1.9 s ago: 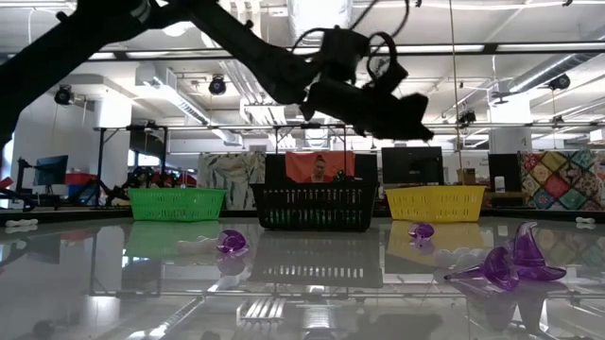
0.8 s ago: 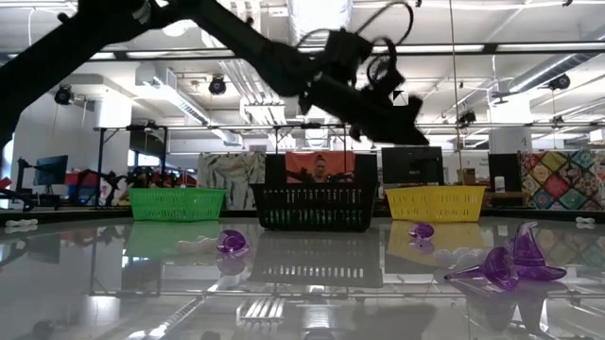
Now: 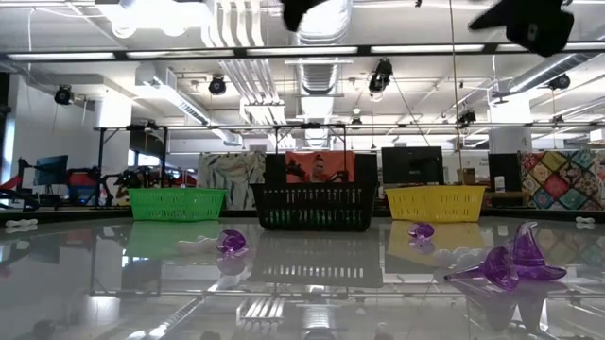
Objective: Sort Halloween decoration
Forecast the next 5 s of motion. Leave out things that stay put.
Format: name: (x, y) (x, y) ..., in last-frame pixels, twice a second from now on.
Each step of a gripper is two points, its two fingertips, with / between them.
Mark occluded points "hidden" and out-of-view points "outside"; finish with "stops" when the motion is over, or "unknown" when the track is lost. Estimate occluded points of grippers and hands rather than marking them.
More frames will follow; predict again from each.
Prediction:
purple witch hat: (421, 230) (421, 230) (421, 230) (421, 230) (421, 230) (405, 207) (320, 97) (256, 69) (216, 92) hidden hidden
robot's right gripper: (471, 2)/(471, 27) (450, 107)/(455, 120) (437, 162)/(443, 171) (411, 207)/(418, 209) (410, 235)/(418, 233) (415, 235)/(416, 235) (364, 118)/(365, 118) (222, 51)/(222, 51) (210, 100)/(210, 100) (195, 136)/(195, 136) (190, 145)/(196, 148)

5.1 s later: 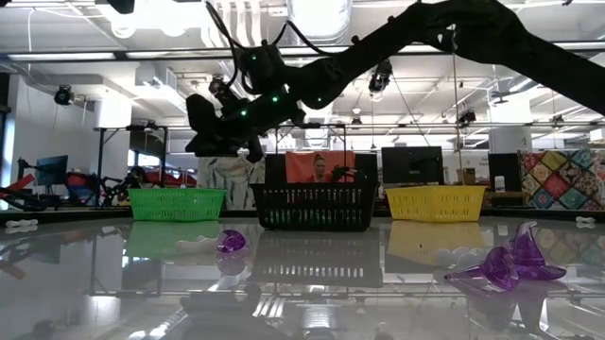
robot's left gripper: outside outside (160, 6)/outside (151, 72)/(137, 56) (182, 130)/(168, 120) (191, 180)/(179, 178) (189, 225)/(181, 231) (191, 229)/(184, 236) (188, 234)/(182, 240) (189, 240)/(185, 243) (188, 257)/(185, 262)
robot's right gripper: (190, 145)/(197, 149) (204, 116)/(212, 121) (279, 67)/(281, 75) (373, 23)/(370, 38) (442, 28)/(437, 44) (460, 41)/(455, 56) (470, 38)/(464, 53) (474, 35)/(468, 51) (474, 38)/(468, 54) stops

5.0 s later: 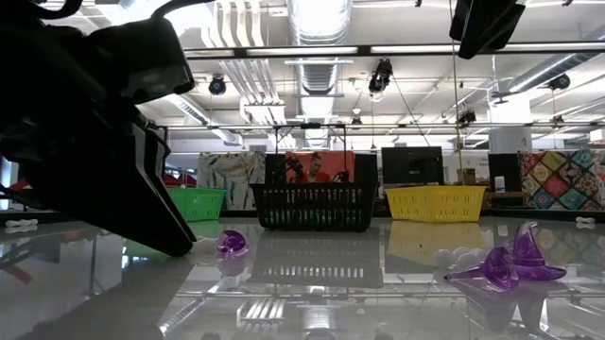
white plastic bone: (197, 247) (189, 227) (177, 195) hidden hidden hidden hidden hidden hidden hidden (432, 162)
robot's left gripper: (188, 257)/(185, 262) (177, 257)/(177, 258) (197, 96)/(197, 96) outside outside outside outside outside outside outside outside
robot's right gripper: (472, 41)/(466, 56) (472, 41)/(467, 56) (424, 34)/(416, 49) outside outside outside outside outside outside outside (435, 161)/(436, 161)

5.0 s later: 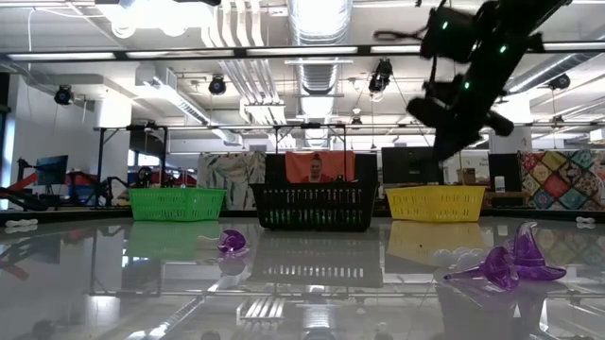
white plastic bone: (432, 162) (434, 185) hidden hidden hidden hidden hidden hidden hidden hidden hidden
white plastic bone: (212, 242) (212, 242) (212, 242) (212, 242) (212, 242) (212, 242) (212, 242) (211, 240) (233, 149) hidden hidden
robot's left gripper: outside outside (186, 67)/(186, 66) (173, 129)/(160, 122) (193, 184)/(177, 182) (215, 220)/(200, 223) (215, 248)/(205, 255) (205, 257)/(204, 257) (217, 174)/(217, 174) outside outside
robot's right gripper: (435, 161)/(436, 161) (435, 184)/(439, 184) (425, 179)/(439, 178) (416, 141)/(427, 143) (416, 95)/(425, 101) (419, 97)/(428, 103) (420, 97)/(428, 103) (419, 97)/(428, 103) (395, 68)/(400, 78) outside/(362, 19) outside

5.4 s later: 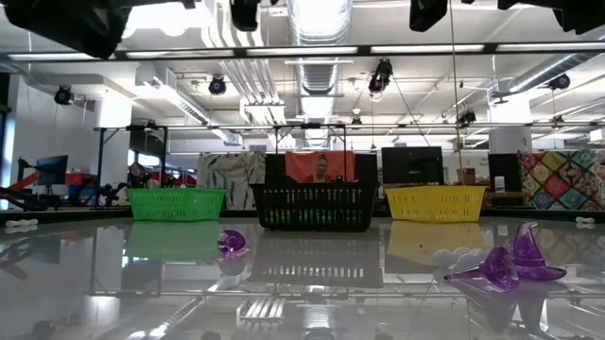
white plastic bone: hidden hidden hidden hidden hidden (421, 110) (420, 127) (419, 150) hidden hidden hidden
robot's left gripper: outside outside outside outside outside (364, 6)/(372, 0) (363, 5)/outside (365, 3)/outside outside outside (22, 52)/outside
robot's right gripper: outside outside outside outside outside (400, 67)/(401, 67) (444, 165)/(445, 165) (437, 167)/(439, 167) (426, 163)/(437, 163) (397, 130)/(407, 136) (389, 107)/(398, 115)

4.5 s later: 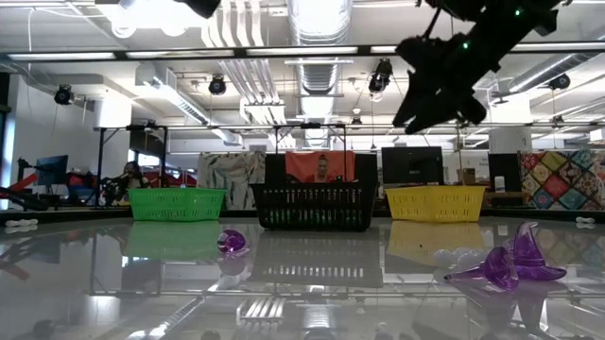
robot's left gripper: outside (2, 58)/outside outside outside outside outside outside outside (117, 72)/(117, 72) outside outside
robot's right gripper: (396, 127)/(406, 133) (389, 107)/(398, 115) (389, 113)/(398, 120) (389, 114)/(398, 121) (389, 114)/(398, 121) (389, 114)/(398, 121) (389, 114)/(398, 121) (389, 114)/(398, 121) (363, 70)/(367, 79) outside outside

